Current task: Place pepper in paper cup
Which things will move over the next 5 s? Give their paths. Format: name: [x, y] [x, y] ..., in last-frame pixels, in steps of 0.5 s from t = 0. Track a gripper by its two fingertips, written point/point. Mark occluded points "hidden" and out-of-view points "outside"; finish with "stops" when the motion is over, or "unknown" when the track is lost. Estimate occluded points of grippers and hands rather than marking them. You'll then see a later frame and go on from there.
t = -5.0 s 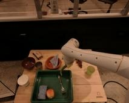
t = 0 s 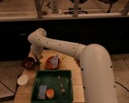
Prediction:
green pepper: [37, 60] [36, 60] [33, 60] [28, 62] [23, 66] [20, 69] [16, 73] [17, 75] [17, 75] [18, 76] [20, 77]
robot's right gripper: [36, 58]/[35, 57] [36, 58]/[34, 57] [33, 58]/[31, 58] [27, 61]/[25, 60] [21, 65]/[19, 64] [15, 68]/[13, 67] [14, 70]/[11, 70] [14, 73]/[12, 72] [15, 73]/[13, 73] [21, 75]/[9, 72] [24, 76]/[7, 72]

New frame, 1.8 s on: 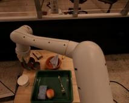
green pepper: [25, 64] [21, 68] [18, 71] [17, 74] [17, 75] [18, 76] [19, 77] [20, 79] [21, 79] stops
robot's right gripper: [24, 63]/[22, 62] [17, 67]/[15, 67] [14, 69]/[12, 69] [14, 72]/[12, 72] [15, 73]/[13, 73] [19, 74]/[11, 73] [24, 76]/[7, 72] [25, 76]/[7, 72] [25, 75]/[7, 72] [25, 75]/[8, 71] [26, 75]/[9, 71]

